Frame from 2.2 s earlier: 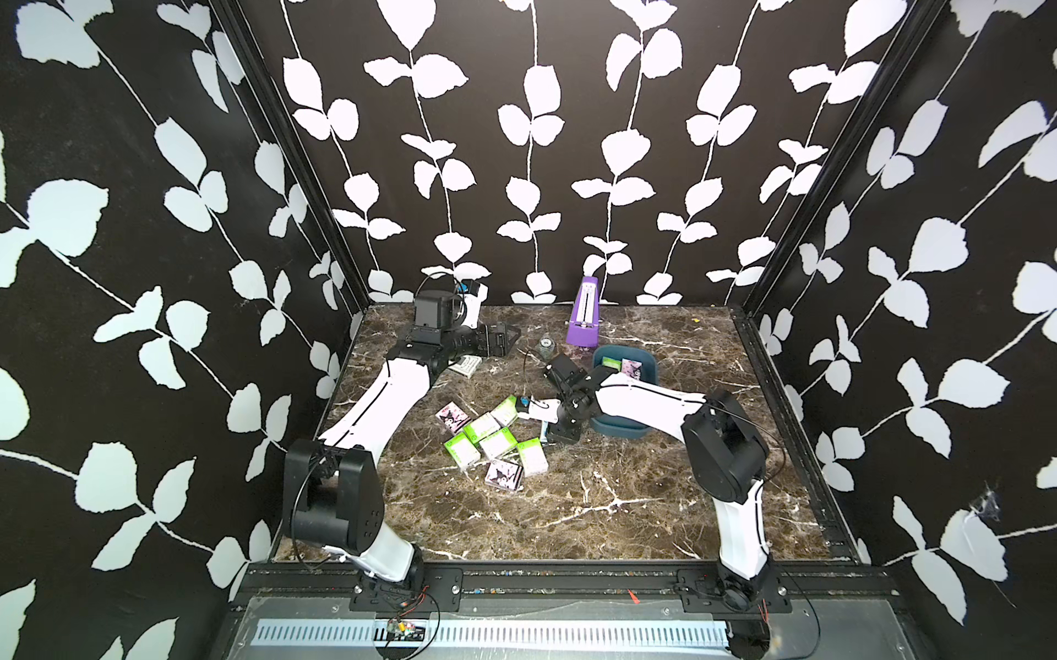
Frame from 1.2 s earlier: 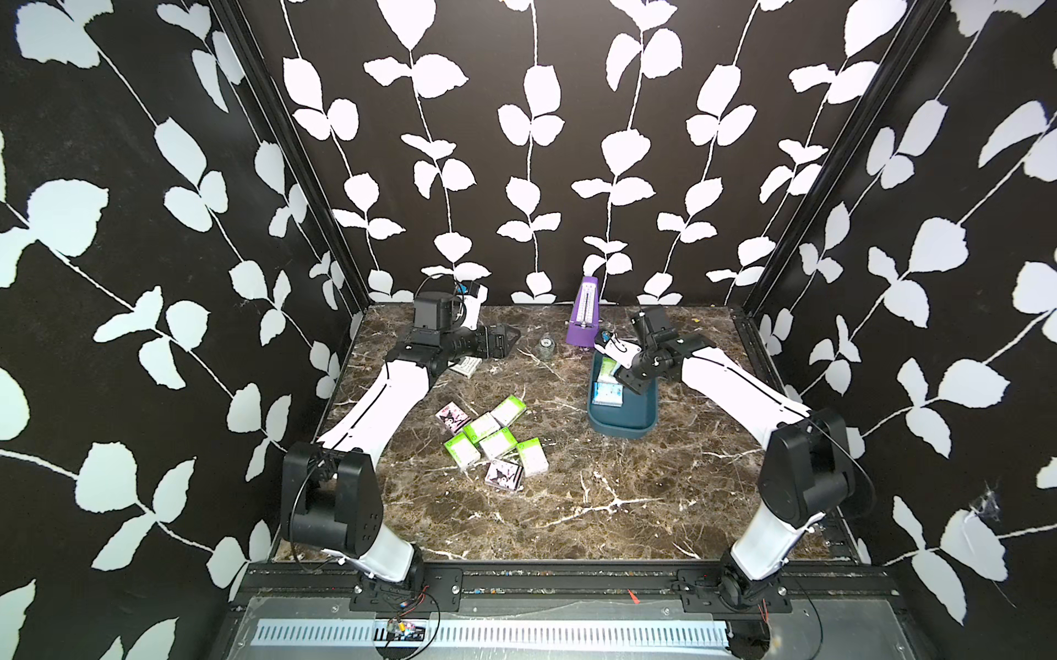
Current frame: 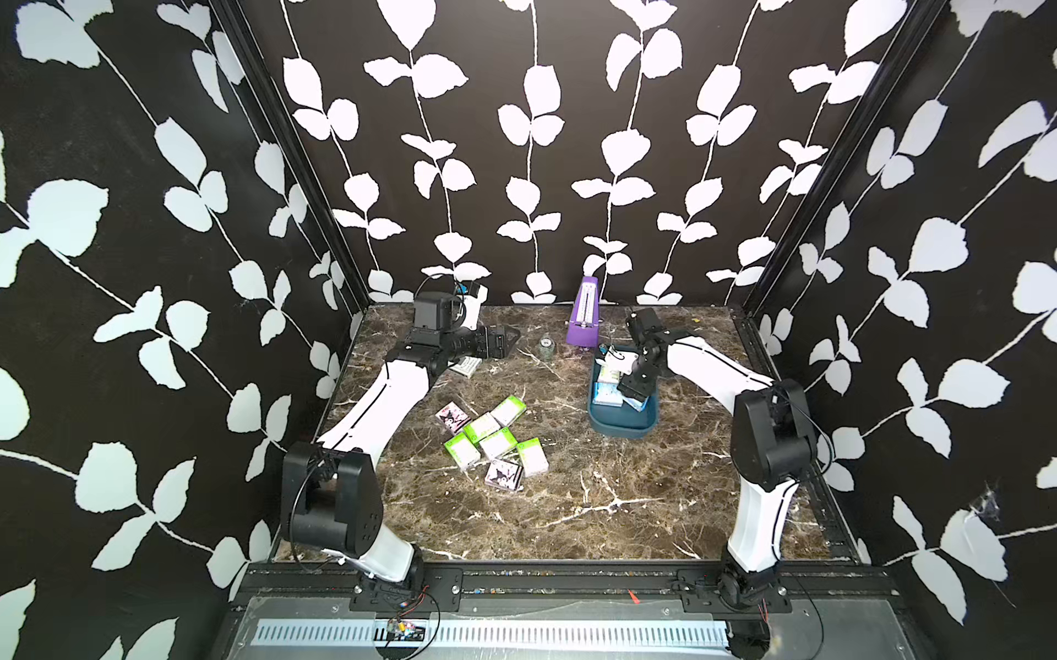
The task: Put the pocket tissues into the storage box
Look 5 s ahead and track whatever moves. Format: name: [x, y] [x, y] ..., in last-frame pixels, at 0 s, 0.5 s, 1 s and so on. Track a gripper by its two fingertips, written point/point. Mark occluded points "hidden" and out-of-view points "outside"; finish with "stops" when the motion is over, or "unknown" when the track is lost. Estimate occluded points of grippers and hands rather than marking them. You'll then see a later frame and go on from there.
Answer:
robot's right gripper: [625, 395]/[636, 373] [623, 392]/[641, 373] [626, 398]/[644, 377] [626, 402]/[640, 385] [627, 398]/[635, 389] [625, 400]/[636, 387] [624, 404]/[635, 392] [628, 401]/[635, 394] [633, 387]/[642, 382] [629, 392]/[642, 389] [628, 402]/[644, 396]

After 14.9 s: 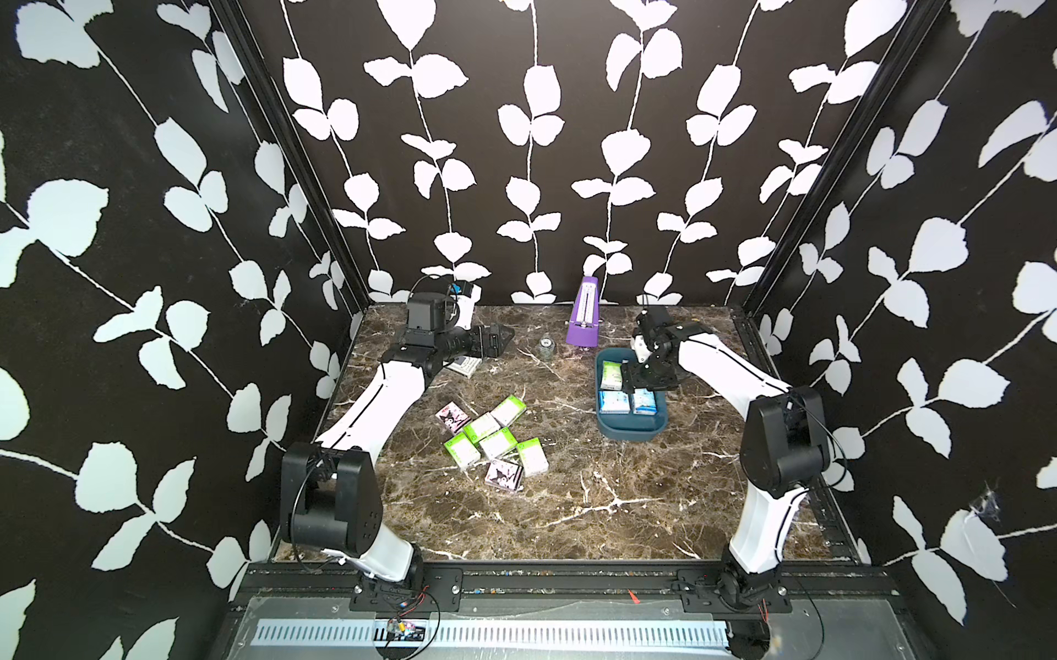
green and white tissue pack: [532, 457] [532, 457] [532, 457] [532, 457] [537, 455] [542, 431] [598, 381] [617, 405] [618, 416] stops
robot's left gripper: [480, 329]/[512, 332] [470, 323]/[505, 326] [439, 331]/[476, 326] stops
robot's right gripper: [623, 390]/[651, 389] [558, 398]/[583, 386] [521, 454]/[547, 434] [521, 460]/[548, 439] [530, 460]/[548, 445] [537, 432]/[547, 425] [608, 373]/[618, 367] [621, 410]/[627, 401] [611, 422]/[626, 402] [623, 404]/[636, 398] [626, 413]/[635, 410]

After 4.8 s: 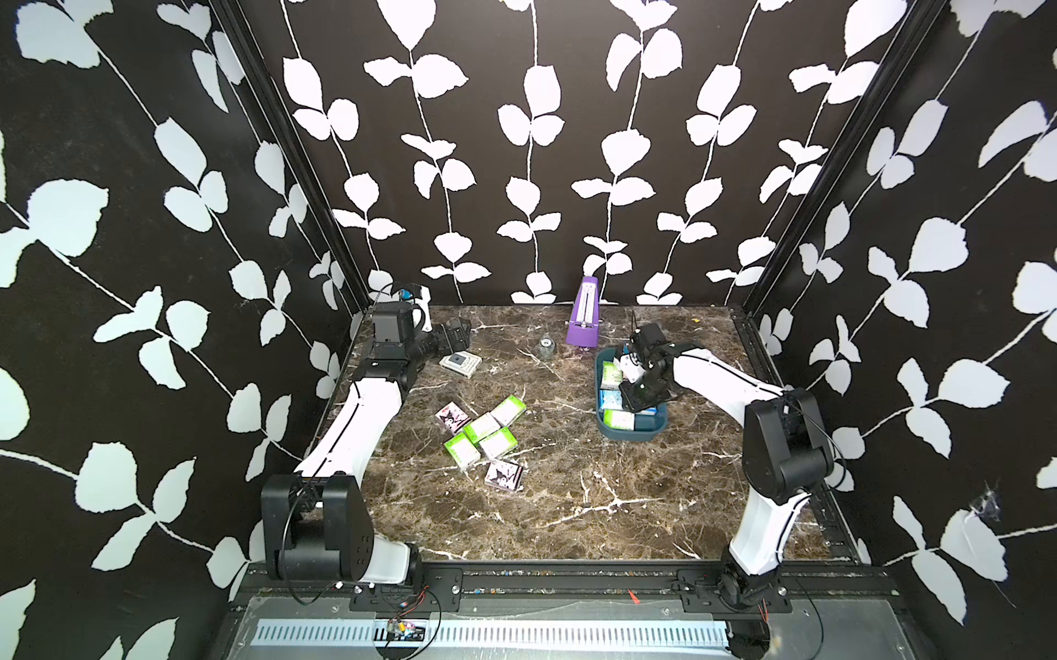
pink patterned tissue pack: [504, 475] [504, 475] [504, 475] [504, 475] [504, 475] [504, 475] [504, 475] [505, 473] [516, 448] [566, 398] [623, 377]
robot's right gripper: [624, 409]/[634, 406] [625, 418]/[631, 416] [620, 415]/[631, 413] [592, 388]/[613, 378] [530, 424]/[556, 404] [508, 486]/[524, 452] [502, 490]/[514, 457] [505, 492]/[513, 467] [509, 476]/[516, 459] [563, 405]/[575, 396] [622, 382]/[639, 379]

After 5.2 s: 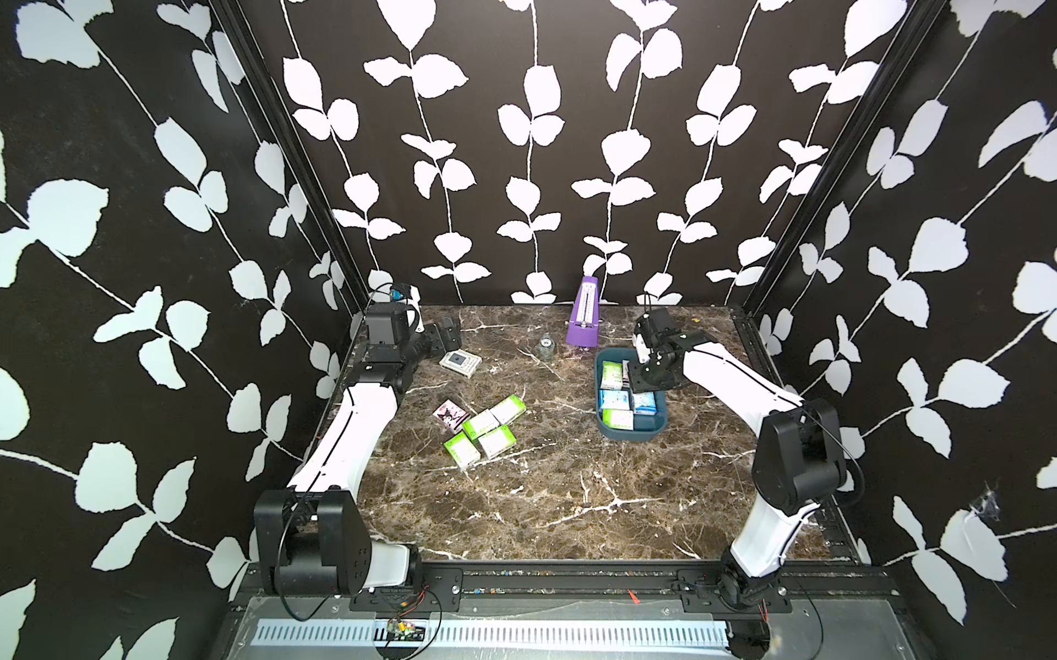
pink patterned tissue pack: [639, 376] [642, 396] [645, 415] [646, 419] [649, 426] [649, 426] [649, 426] hidden hidden hidden hidden
robot's right gripper: [631, 386]/[648, 384] [639, 418]/[657, 417] [635, 406]/[661, 404] [638, 398]/[648, 396] [638, 415]/[646, 414] [628, 398]/[648, 395] [532, 419]/[561, 396] [491, 446]/[518, 419] [484, 453]/[510, 427] stops

